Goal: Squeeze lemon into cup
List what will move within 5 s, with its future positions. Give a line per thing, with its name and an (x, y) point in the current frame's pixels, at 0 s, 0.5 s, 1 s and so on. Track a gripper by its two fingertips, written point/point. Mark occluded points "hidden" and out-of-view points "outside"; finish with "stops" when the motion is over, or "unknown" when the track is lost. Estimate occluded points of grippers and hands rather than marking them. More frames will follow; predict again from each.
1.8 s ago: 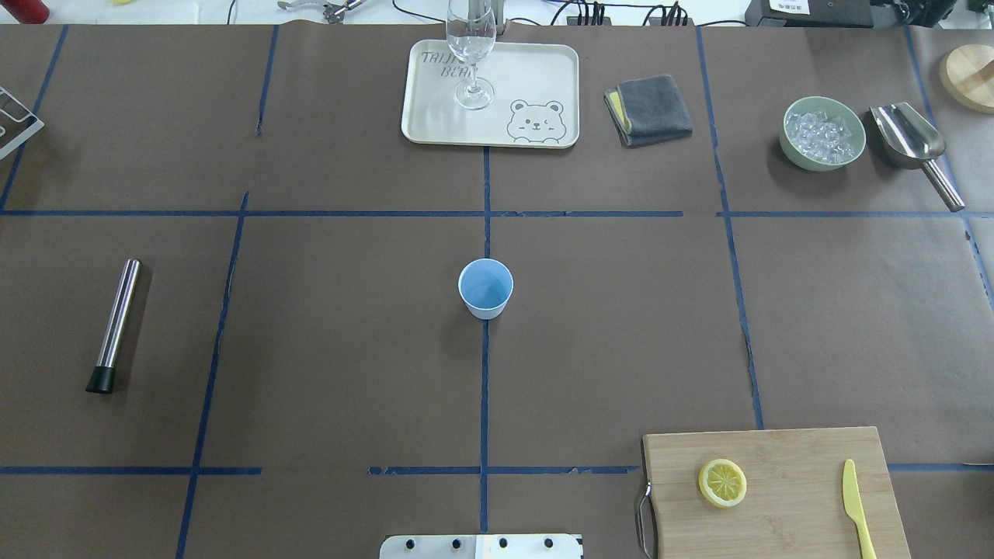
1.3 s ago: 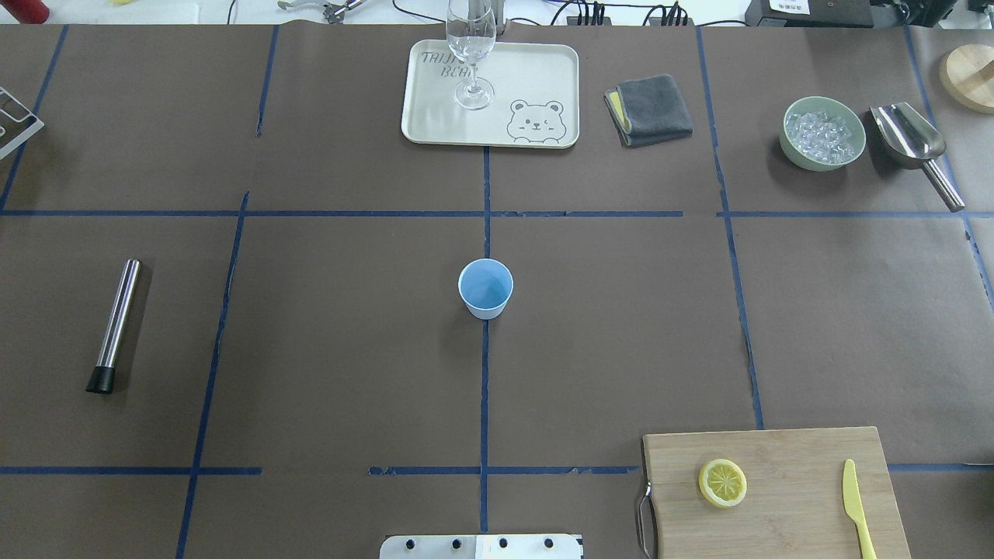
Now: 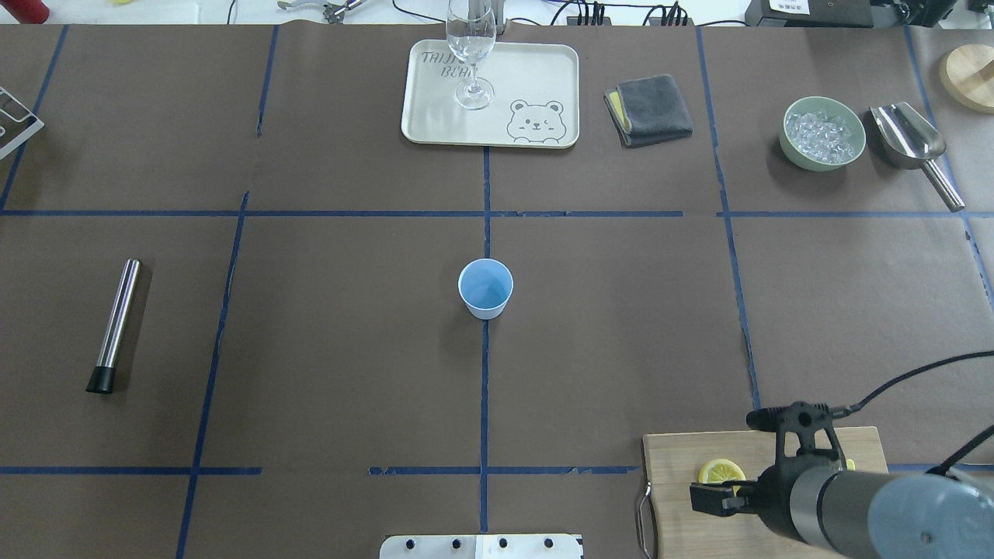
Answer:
lemon slice: (722, 481) (722, 481) (722, 481) (722, 479) (721, 476) (720, 469) (725, 454) (735, 446) (748, 443) (736, 433) (678, 407)
lemon slice: (722, 484) (722, 484) (722, 484) (720, 481) (718, 478) (717, 471) (722, 460) (711, 453) stops
lemon slice: (721, 486) (721, 486) (721, 486) (719, 483) (717, 481) (716, 475) (721, 466) (719, 474) stops
robot's right gripper: (698, 489)/(759, 483) (693, 508)/(755, 505) (695, 502)/(756, 500) (697, 494)/(757, 493) (700, 489)/(754, 488) (697, 479)/(744, 479) (704, 464)/(742, 465) (714, 458)/(736, 458) (731, 456)/(741, 457) (726, 446)/(734, 447) (665, 426)/(672, 426)

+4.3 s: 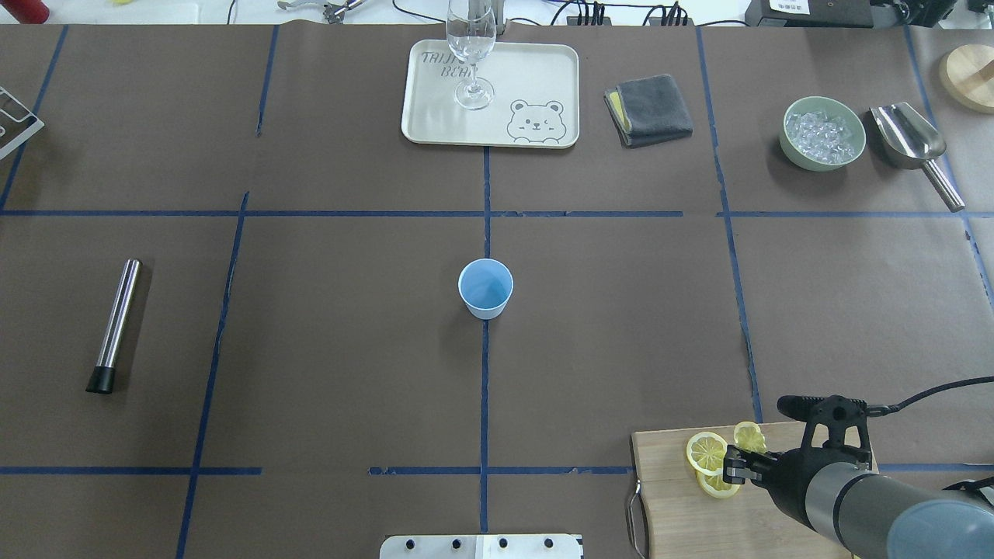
lemon slice: (750, 439) (706, 420) (603, 370) (545, 342) hidden hidden hidden hidden hidden (486, 293) (486, 293)
robot's left gripper: outside outside outside outside outside outside outside outside outside outside (28, 260)/(85, 261)
robot's right gripper: (730, 452)/(740, 452) (693, 436)/(699, 436) (582, 390)/(588, 391) (489, 334)/(496, 336) (460, 302)/(467, 303) (467, 294)/(473, 295) (476, 287)/(482, 289) (470, 285)/(491, 291) (466, 284)/(493, 291) (501, 272)/(536, 282) (632, 265)/(683, 273)

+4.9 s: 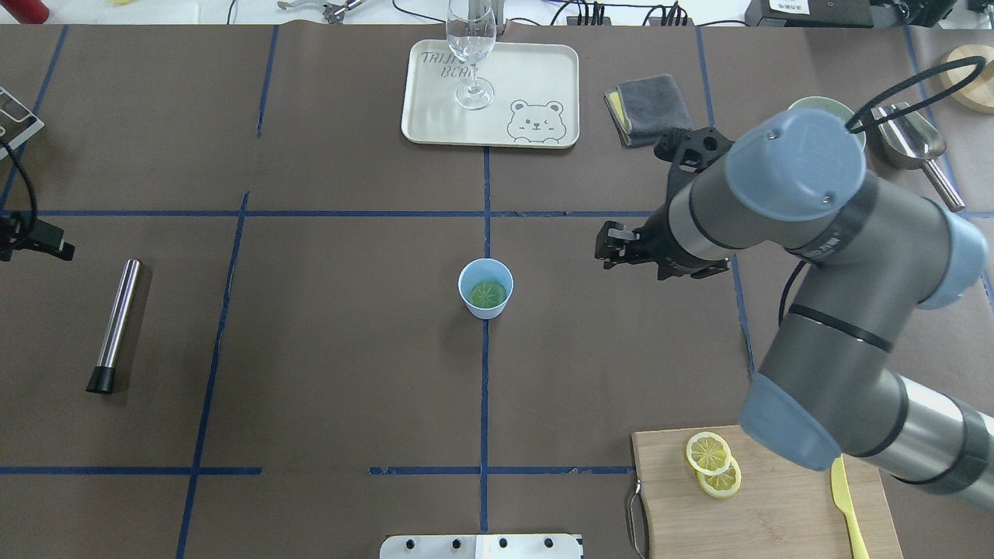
steel muddler with black tip: (115, 326) (115, 326) (115, 326) (115, 326) (115, 326) (134, 314) (233, 287) (350, 276) (425, 235) (471, 201) (477, 217)
robot's left gripper: (12, 254)/(69, 254) (73, 276)/(127, 278) (83, 273)/(136, 277) (105, 278)/(153, 283) (118, 282)/(155, 287) (145, 273)/(161, 276) (249, 231)/(267, 236) (376, 222)/(394, 230) (448, 176)/(465, 182) (473, 129)/(490, 135) (463, 176)/(482, 182)
robot's right gripper: (608, 264)/(655, 273) (685, 269)/(752, 276) (689, 272)/(756, 278) (689, 272)/(755, 278) (686, 272)/(753, 277) (685, 271)/(751, 277) (686, 271)/(753, 276) (690, 273)/(758, 279) (704, 280)/(771, 286) (714, 276)/(781, 284) (717, 273)/(784, 281)

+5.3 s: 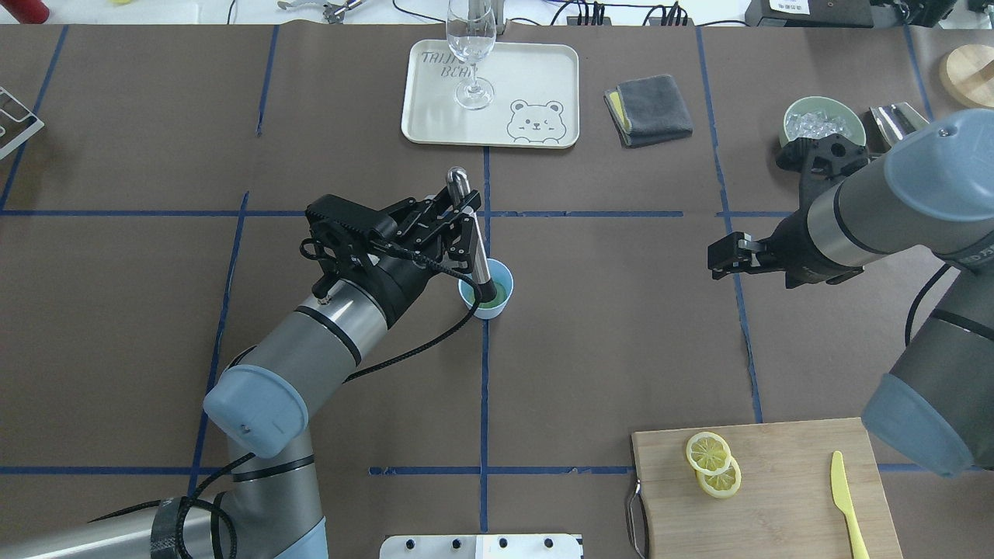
steel muddler with black tip: (472, 234) (471, 240) (475, 240) (474, 248) (475, 254) (486, 247) (489, 199) (399, 201) (291, 213) (179, 242) (58, 308)
robot's left gripper: (460, 187)/(479, 193) (461, 194)/(479, 200) (466, 193)/(485, 199) (467, 206)/(484, 211) (467, 214)/(485, 220) (477, 201)/(496, 207) (476, 144)/(496, 150) (453, 124)/(472, 132) (362, 176)/(377, 183) (175, 174)/(191, 176) (61, 259)/(78, 259)
robot's right gripper: (717, 273)/(784, 281) (716, 274)/(784, 282) (716, 274)/(784, 282) (715, 272)/(783, 280) (715, 270)/(783, 278) (715, 269)/(782, 277) (712, 266)/(780, 275) (713, 265)/(780, 274) (724, 254)/(792, 264) (785, 244)/(854, 250) (840, 255)/(909, 256)

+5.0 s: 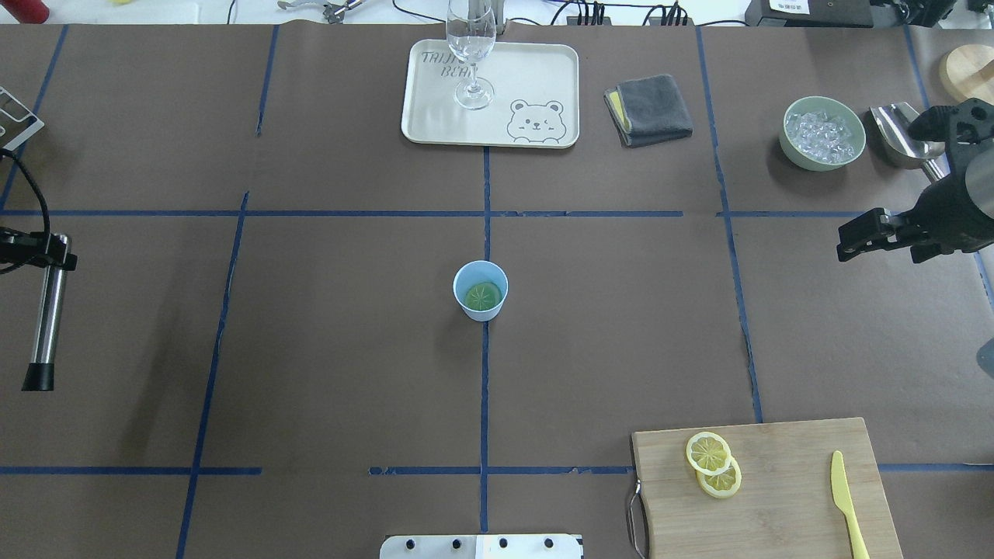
steel muddler with black tip: (48, 314) (63, 325) (75, 317) (88, 315) (106, 323) (115, 334) stops
robot's left gripper: (58, 263)/(75, 263) (72, 283)/(90, 284) (87, 270)/(105, 273) (96, 269)/(114, 270) (114, 280)/(132, 281) (128, 291)/(145, 293) (121, 288)/(155, 291) (88, 269)/(145, 280) outside/(18, 250) outside outside
robot's right gripper: (842, 256)/(911, 257) (847, 259)/(916, 260) (847, 260)/(916, 261) (847, 261)/(917, 261) (848, 261)/(917, 262) (848, 261)/(917, 262) (847, 261)/(917, 262) (854, 256)/(924, 257) (947, 243)/outside outside outside

